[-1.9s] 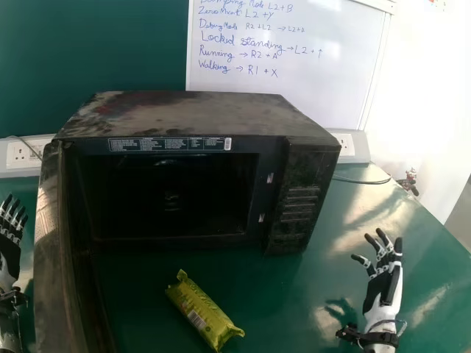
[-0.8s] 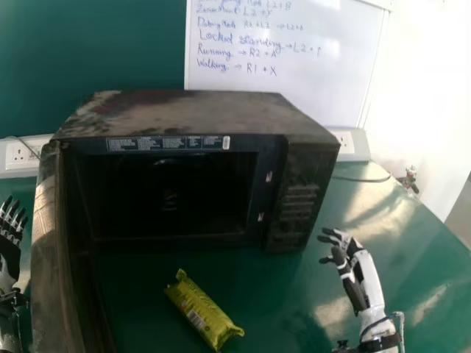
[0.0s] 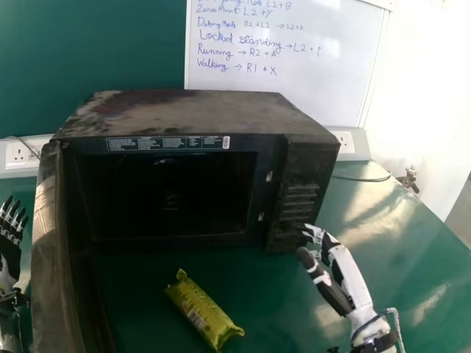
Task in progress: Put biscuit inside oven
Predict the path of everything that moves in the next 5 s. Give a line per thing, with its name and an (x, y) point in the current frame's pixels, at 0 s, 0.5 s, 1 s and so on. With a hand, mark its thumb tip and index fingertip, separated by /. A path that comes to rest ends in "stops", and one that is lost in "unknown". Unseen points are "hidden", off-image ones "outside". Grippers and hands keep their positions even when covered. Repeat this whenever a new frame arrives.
right robot hand: (300, 249)/(294, 225) (251, 279)/(261, 240) (221, 300)/(237, 254) (208, 313)/(231, 266) (202, 318)/(225, 268) (201, 326)/(218, 272) (199, 333)/(212, 277) (200, 334)/(211, 279) (200, 332)/(211, 279) (198, 332)/(211, 281) (196, 335)/(210, 284)

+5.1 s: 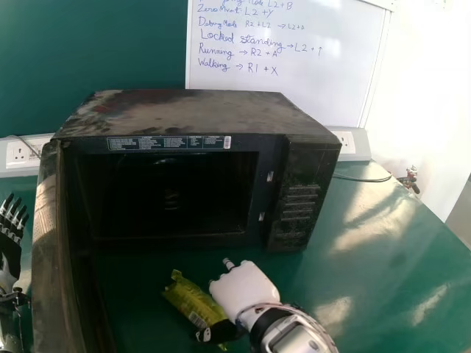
yellow-green biscuit packet: (200, 308) (201, 308) (202, 307) (202, 304) (200, 297) (195, 295) (194, 287) (196, 274) (200, 254) (200, 236) (195, 225)
right robot hand: (196, 335)/(210, 285) (190, 341)/(207, 291) (189, 338)/(208, 289) (197, 328)/(215, 283) (202, 320)/(216, 285) (192, 316)/(208, 284) (190, 308)/(208, 276) (192, 294)/(212, 263) (196, 274)/(218, 244) (195, 255)/(219, 227) (190, 243)/(214, 217)

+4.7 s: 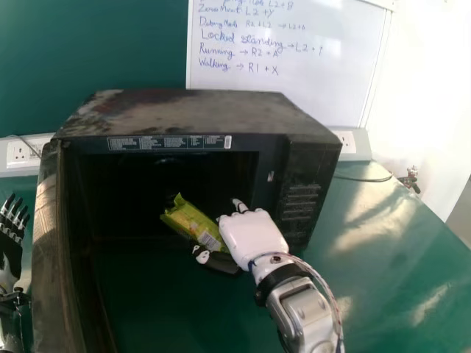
yellow-green biscuit packet: (199, 229) (193, 223) (187, 216) (181, 210) (181, 201) (177, 191) (178, 183) (172, 176) (170, 177) (170, 190) (169, 203)
right robot hand: (194, 247)/(218, 221) (188, 240)/(211, 214) (182, 233)/(205, 208) (176, 226)/(199, 202) (174, 216)/(197, 194) (171, 207)/(194, 186) (171, 197)/(195, 178) (166, 191)/(190, 171) (163, 189)/(187, 168) (160, 190)/(185, 164) (157, 190)/(183, 161)

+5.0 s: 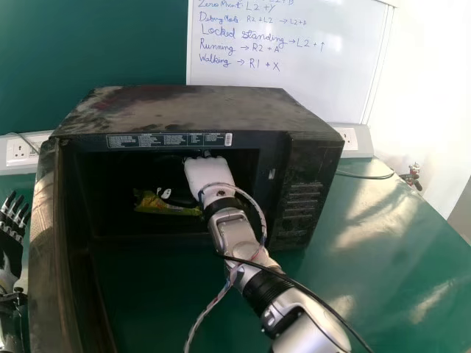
left robot hand: (4, 251)/(15, 190) (4, 251)/(15, 191) (4, 251)/(15, 191) (4, 251)/(15, 191) (4, 251)/(15, 191) (4, 251)/(15, 191) (4, 252)/(15, 192) (4, 252)/(15, 193) (2, 250)/(15, 190) (0, 249)/(16, 188) (5, 236)/(27, 190)
right robot hand: (157, 190)/(183, 161) (158, 199)/(184, 168) (158, 208)/(185, 175) (161, 215)/(189, 180) (167, 221)/(197, 181) (175, 229)/(209, 187) (196, 236)/(225, 191) (218, 243)/(242, 195) (266, 234)/(281, 200) (314, 225)/(319, 205) (325, 224)/(330, 209)

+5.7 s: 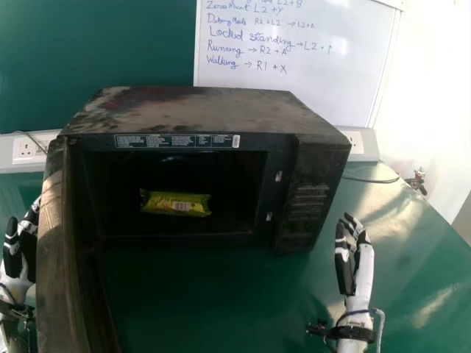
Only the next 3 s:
yellow-green biscuit packet: (175, 203) (177, 203) (187, 204) hidden hidden hidden hidden
black microwave oven door: (71, 261) (76, 261) (105, 261) (157, 245) (209, 230) (218, 216) (216, 204)
left robot hand: (13, 218)/(43, 194) (13, 218)/(46, 190) (17, 219)/(61, 184) (32, 221)/(79, 187) (46, 224)/(97, 191) (65, 227)/(114, 200) (84, 231)/(130, 210)
right robot hand: (340, 223)/(345, 214) (347, 226)/(348, 218) (358, 227)/(356, 221) (361, 227)/(359, 221) (363, 227)/(362, 221) (367, 227)/(366, 222) (372, 227)/(369, 222)

